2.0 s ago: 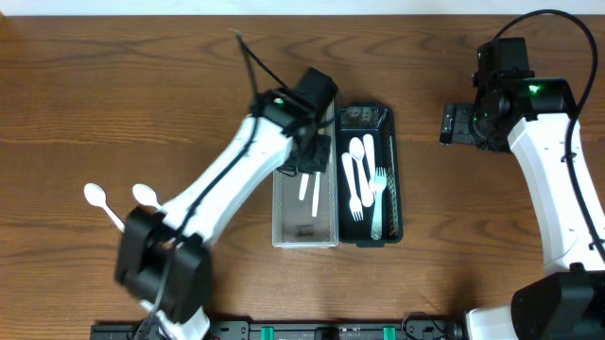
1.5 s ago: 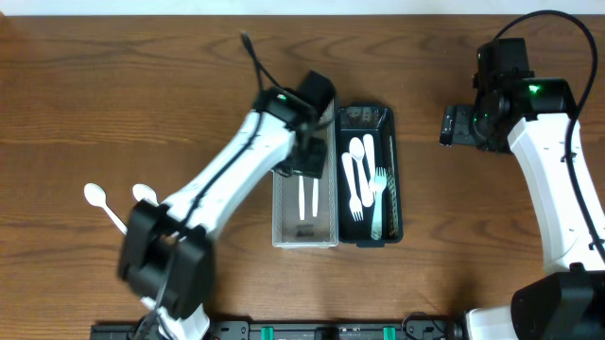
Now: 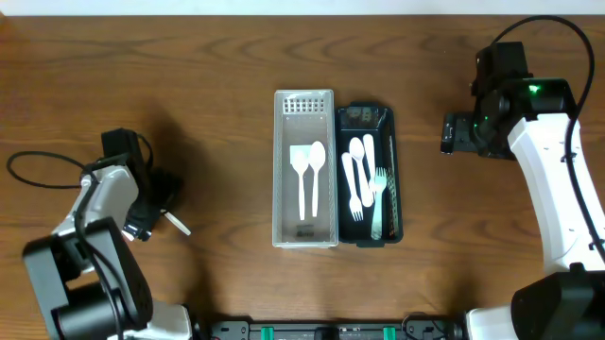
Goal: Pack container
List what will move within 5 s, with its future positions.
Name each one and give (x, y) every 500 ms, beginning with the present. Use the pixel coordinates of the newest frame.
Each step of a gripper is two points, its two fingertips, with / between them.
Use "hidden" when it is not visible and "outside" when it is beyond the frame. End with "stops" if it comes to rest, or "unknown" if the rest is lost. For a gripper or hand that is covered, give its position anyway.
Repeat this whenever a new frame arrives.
white plastic spoon: (160, 208) (160, 208) (160, 210) (161, 205) (217, 159) (263, 166) (295, 184) stops
robot's left gripper: (148, 230)/(171, 193) (150, 231)/(173, 194) (161, 224)/(166, 215) (164, 220)/(165, 218) (207, 144)/(209, 143) (297, 169)/(298, 169) (271, 171)/(291, 171) (95, 172)/(124, 147) (88, 230)/(110, 202) (98, 226)/(121, 201) (105, 227)/(126, 204)

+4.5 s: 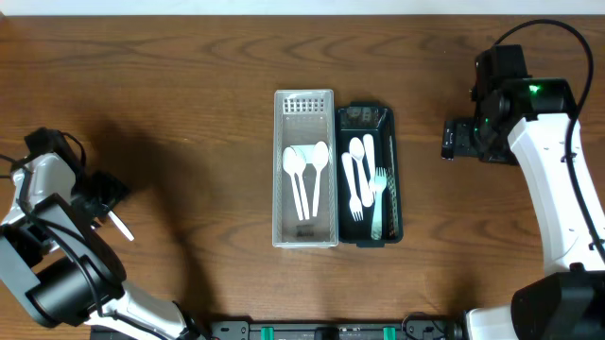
white plastic spoon: (108, 210) (108, 210) (112, 209) (127, 198) (204, 153) (266, 159) (301, 167) (308, 169) stops
robot's left gripper: (98, 226)/(121, 201) (105, 227)/(126, 204) (116, 215)/(120, 211) (126, 219)/(128, 217) (207, 149)/(209, 149) (293, 159)/(295, 159) (291, 163)/(309, 166) (202, 87)/(253, 82) (99, 82)/(149, 61) (89, 132)/(144, 107) (125, 190)/(172, 169)
robot's right gripper: (451, 150)/(497, 155) (451, 150)/(497, 156) (451, 150)/(497, 156) (451, 150)/(497, 156) (451, 143)/(497, 149) (450, 143)/(497, 149) (450, 140)/(496, 146) (450, 54)/(503, 63) (464, 14)/(520, 23) (487, 75)/(548, 88) (466, 125)/(515, 140)

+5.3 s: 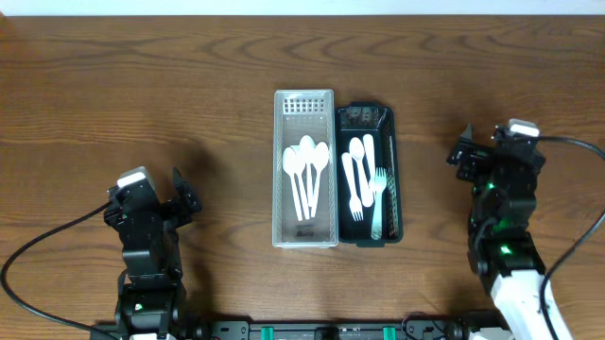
robot's left gripper: (125, 190)/(172, 170) (125, 190)/(172, 170) (125, 190)/(172, 170) (125, 191)/(172, 170) (125, 190)/(172, 170) (125, 190)/(172, 170) (125, 190)/(172, 170) (125, 198)/(173, 177) (131, 199)/(185, 189) (167, 190)/(218, 193) (167, 190)/(218, 193)
robot's right gripper: (470, 126)/(522, 139) (471, 167)/(526, 180) (469, 175)/(524, 188) (465, 211)/(519, 223) (450, 185)/(503, 189) (436, 188)/(487, 188) stops

